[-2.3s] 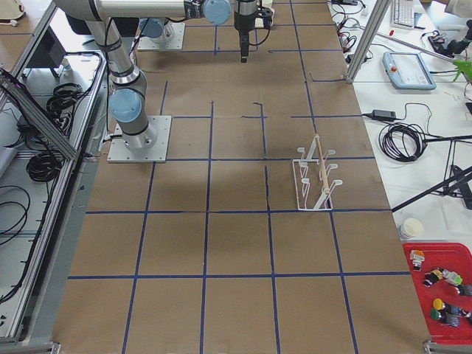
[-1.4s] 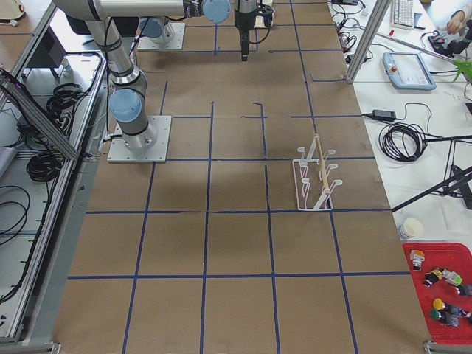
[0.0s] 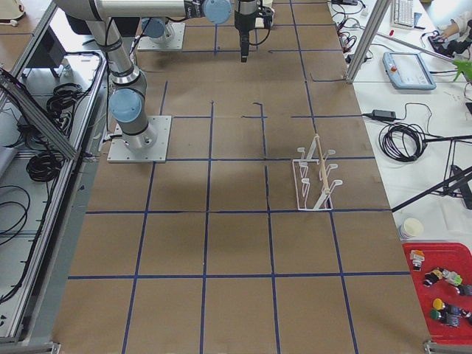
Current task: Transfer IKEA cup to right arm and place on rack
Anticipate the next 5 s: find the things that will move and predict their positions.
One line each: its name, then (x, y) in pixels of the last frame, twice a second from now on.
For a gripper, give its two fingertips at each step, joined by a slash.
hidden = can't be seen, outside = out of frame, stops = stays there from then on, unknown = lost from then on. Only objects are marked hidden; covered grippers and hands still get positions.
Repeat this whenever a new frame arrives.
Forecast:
robot's left gripper: outside outside outside outside outside/(269, 5) (269, 7)/(270, 15) (269, 13)/(270, 21) (268, 14)/(269, 22) (269, 17)/(269, 20) (270, 17)/(270, 17) (271, 13)/(271, 13)

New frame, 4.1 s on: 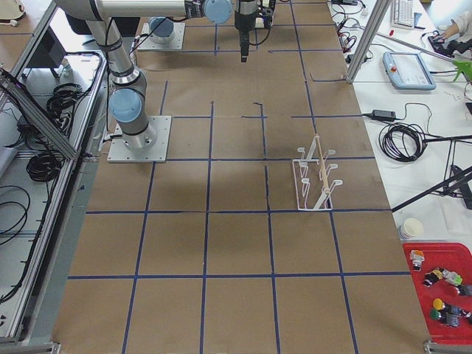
pale pink cup: hidden hidden hidden (276, 1) (276, 1) (279, 4) (282, 7) (280, 9) (279, 11) (276, 13) (274, 14)
robot's left gripper: (269, 18)/(269, 19) (270, 16)/(270, 16) (271, 12)/(271, 12) (272, 6)/(272, 7) outside (279, 2)/(279, 2) (282, 9)/(282, 9) (277, 6)/(277, 6) (274, 9)/(273, 9) (271, 4)/(271, 4) (266, 8)/(266, 8)
robot's right gripper: (243, 48)/(243, 62) (243, 47)/(244, 61) (246, 45)/(247, 58) (248, 44)/(249, 58) (254, 43)/(254, 58) (258, 34)/(254, 52) (259, 24)/(253, 44) (260, 7)/(252, 28) (265, 2)/(256, 23) (267, 1)/(259, 23) outside/(259, 20)

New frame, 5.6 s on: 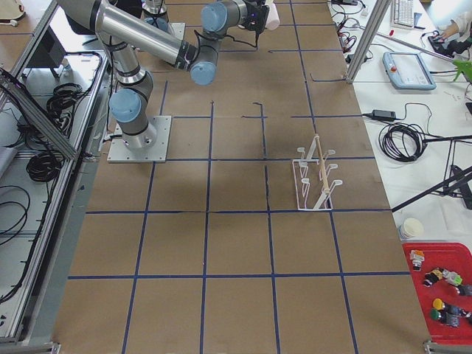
pale pink cup: (271, 15) (267, 17) (262, 17) (259, 18) stops
robot's left gripper: (261, 15)/(261, 15) (255, 17)/(254, 17) stops
robot's right gripper: outside/(267, 19) (277, 14)/(270, 36) (277, 23)/(269, 43) (275, 25)/(266, 43) (272, 30)/(262, 47) (272, 24)/(262, 40) (272, 23)/(262, 39) (272, 27)/(262, 42) (270, 24)/(260, 39) (270, 21)/(260, 36) (269, 19)/(259, 34)

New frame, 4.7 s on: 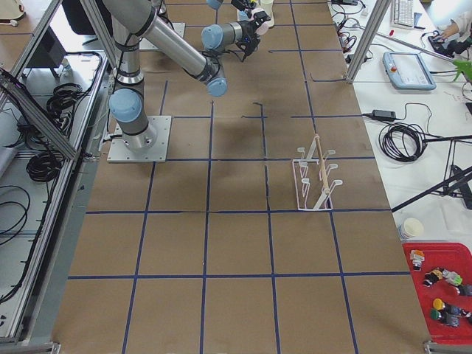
pale pink cup: (260, 21) (260, 21) (260, 21) (260, 21) (259, 21) (263, 31) (268, 45) (274, 60) (278, 79) (289, 95) (307, 105)
robot's left gripper: (252, 18)/(251, 18) (252, 18)/(251, 18) (252, 18)/(251, 17) (252, 17)/(250, 17) (257, 15)/(246, 12) (263, 13)/(249, 9) (273, 8)/(264, 4) (273, 7)/(272, 8) (264, 7)/(267, 12) outside/(264, 3) outside
robot's right gripper: (269, 19)/(259, 34) (269, 19)/(259, 34) (268, 20)/(260, 32) (268, 19)/(260, 30) (267, 19)/(260, 30) (270, 21)/(263, 32) (281, 33)/(276, 48) (280, 54)/(277, 70) (284, 77)/(283, 91) (297, 89)/(296, 102) (325, 99)/(324, 113)

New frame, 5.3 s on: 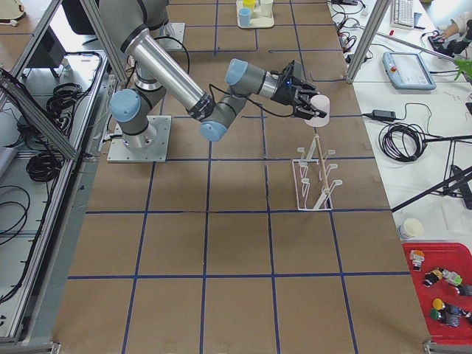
pale pink cup: (318, 111) (336, 124) (343, 135) (340, 141) (336, 143) (335, 146) (335, 148) (330, 155) (330, 157) stops
robot's left gripper: outside outside outside outside outside outside outside outside outside outside outside/(246, 2)
robot's right gripper: (339, 110)/(339, 124) (353, 122)/(354, 136) (350, 131)/(352, 145) (347, 133)/(349, 147) (343, 134)/(344, 149) (342, 139)/(343, 154) (341, 139)/(342, 157) (341, 136)/(342, 156) (347, 116)/(349, 137) (343, 80)/(350, 102) (340, 63)/(342, 87)

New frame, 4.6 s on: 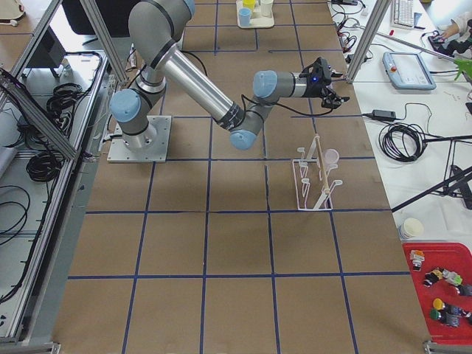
robot's left gripper: outside outside/(246, 3) (246, 4)/(247, 12) (246, 10)/(248, 18) (245, 15)/(247, 22) (245, 14)/(246, 22) (245, 16)/(246, 22) (246, 17)/(246, 18) (251, 7)/(251, 8) outside outside
robot's right gripper: (343, 77)/(349, 99) (340, 60)/(341, 85) (326, 44)/(322, 67) (315, 31)/(309, 52) (311, 25)/(304, 45) stops

